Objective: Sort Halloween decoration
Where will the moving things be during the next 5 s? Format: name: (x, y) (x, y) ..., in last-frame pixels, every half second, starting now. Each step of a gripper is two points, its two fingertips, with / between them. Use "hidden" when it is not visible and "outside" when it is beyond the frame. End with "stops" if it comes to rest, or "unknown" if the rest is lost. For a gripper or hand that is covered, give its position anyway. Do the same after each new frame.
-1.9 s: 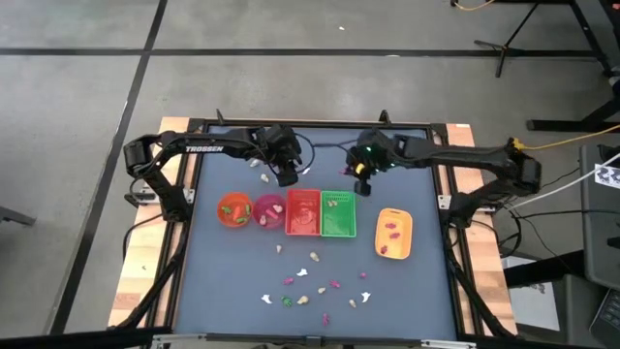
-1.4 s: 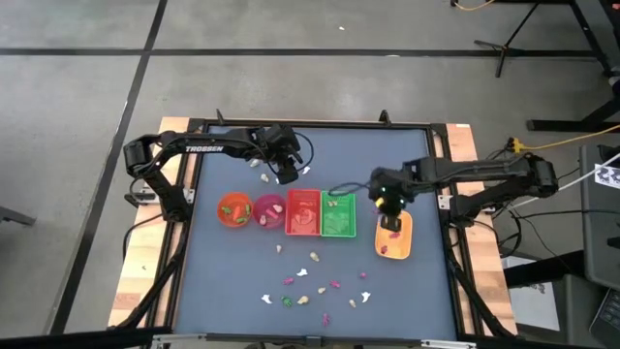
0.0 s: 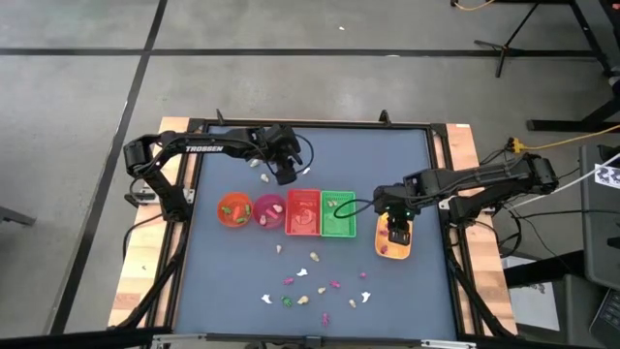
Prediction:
robot's left gripper: (293, 155)/(295, 162) (282, 139)/(286, 149) (280, 130)/(286, 138) (281, 138)/(286, 146) (280, 143)/(285, 151) (280, 143)/(284, 148) (281, 145)/(283, 147) (282, 145)/(282, 146) (289, 142)/(290, 143) (320, 152)/(320, 152) (332, 159)/(331, 160)
robot's right gripper: (389, 231)/(390, 219) (389, 231)/(390, 219) (389, 230)/(390, 218) (388, 230)/(390, 218) (388, 230)/(389, 218) (385, 230)/(386, 219) (385, 230)/(386, 219) (384, 230)/(385, 219) (359, 204)/(362, 192) (339, 184)/(342, 170) (332, 170)/(338, 156)

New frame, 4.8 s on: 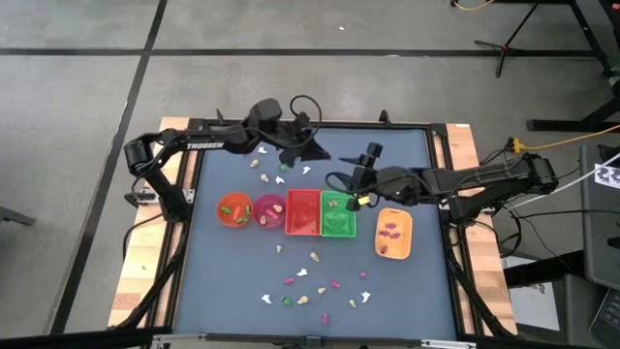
purple toy bat: (329, 159) (332, 160) (334, 161) (334, 161) (334, 161) (335, 166) hidden (382, 226) (384, 229) (383, 237) (383, 237)
robot's left gripper: (329, 157)/(329, 157) (333, 160)/(333, 161) (334, 159)/(333, 160) (334, 159)/(333, 160) (334, 160)/(333, 160) (334, 160)/(332, 164) (331, 168)/(330, 172) (330, 169)/(329, 174) (331, 168)/(329, 173) (327, 157)/(328, 164) (309, 145)/(313, 154)
robot's right gripper: (334, 173)/(339, 159) (331, 167)/(336, 153) (331, 167)/(336, 154) (331, 165)/(334, 158) (332, 163)/(333, 160) (333, 166)/(334, 163) (350, 193)/(351, 190) (386, 229)/(386, 227) (391, 235)/(393, 229) (390, 234)/(392, 224) (386, 234)/(388, 224)

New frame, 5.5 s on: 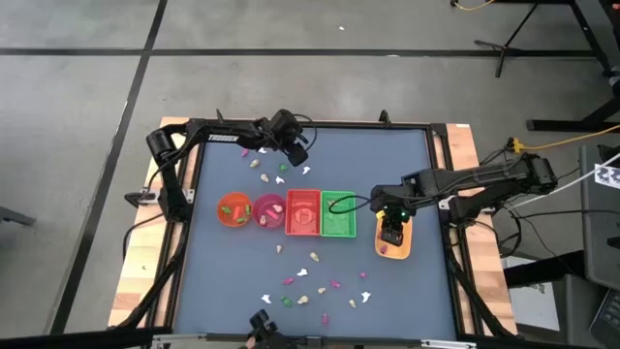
robot's left gripper: (298, 141)/(304, 148) (297, 150)/(303, 157) (297, 151)/(302, 157) (298, 152)/(301, 156) (299, 153)/(300, 155) (300, 150)/(301, 152) (286, 170)/(287, 173) (275, 202)/(275, 205) stops
robot's right gripper: (383, 233)/(385, 222) (382, 233)/(384, 222) (382, 231)/(384, 221) (382, 231)/(384, 221) (382, 231)/(384, 221) (379, 232)/(381, 221) (376, 226)/(379, 215) (374, 224)/(377, 214) (374, 225)/(377, 214) (371, 231)/(374, 221) (370, 251)/(372, 241)

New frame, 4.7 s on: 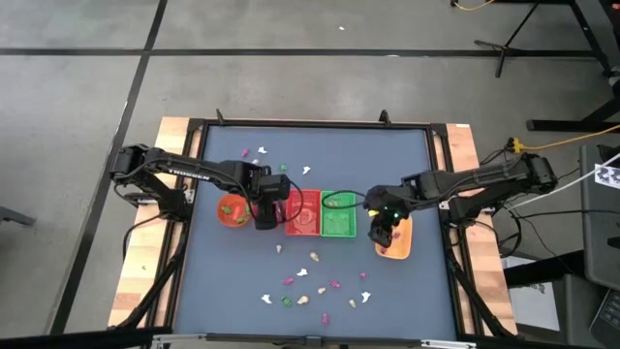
robot's right gripper: (369, 236)/(372, 227) (369, 260)/(370, 248) (370, 285)/(370, 272) (365, 281)/(366, 268) (362, 281)/(363, 269) (361, 281)/(362, 268) (361, 278)/(362, 271) (362, 276)/(362, 273) (358, 279)/(358, 276) (366, 261)/(366, 258) (384, 243)/(384, 240)

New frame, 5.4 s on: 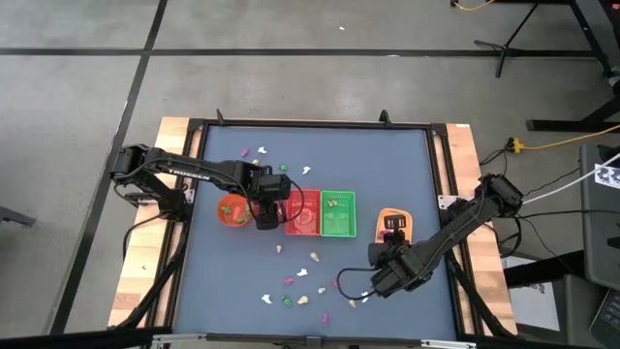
robot's right gripper: (387, 240)/(387, 237) (388, 244)/(387, 236) (385, 252)/(384, 238) (370, 293)/(364, 278) (372, 304)/(365, 290) (367, 304)/(360, 291) (369, 306)/(362, 292) (369, 302)/(362, 289) (368, 300)/(363, 291) stops

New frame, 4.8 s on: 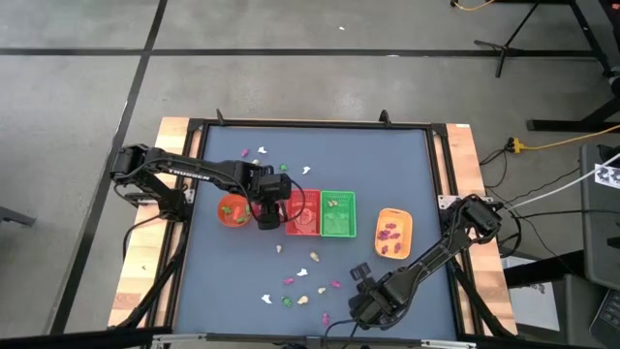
white toy ghost: hidden (352, 288) (337, 264) (320, 237) (310, 227) (308, 222) stops
robot's left gripper: (278, 198)/(279, 207) (278, 198)/(279, 207) (278, 198)/(279, 207) (278, 198)/(279, 207) (278, 198)/(279, 207) (278, 198)/(279, 207) (278, 195)/(279, 204) (272, 167)/(275, 175) (267, 145)/(269, 153) (263, 140)/(264, 148) (264, 143)/(264, 151)
robot's right gripper: (366, 300)/(362, 293) (357, 296)/(354, 289) (340, 268)/(338, 262) (323, 237)/(321, 231) (313, 228)/(312, 222) (313, 231)/(311, 222) (311, 231)/(308, 221) (311, 227)/(308, 216) (349, 211)/(347, 199) (372, 199)/(373, 187) (373, 201)/(375, 190)

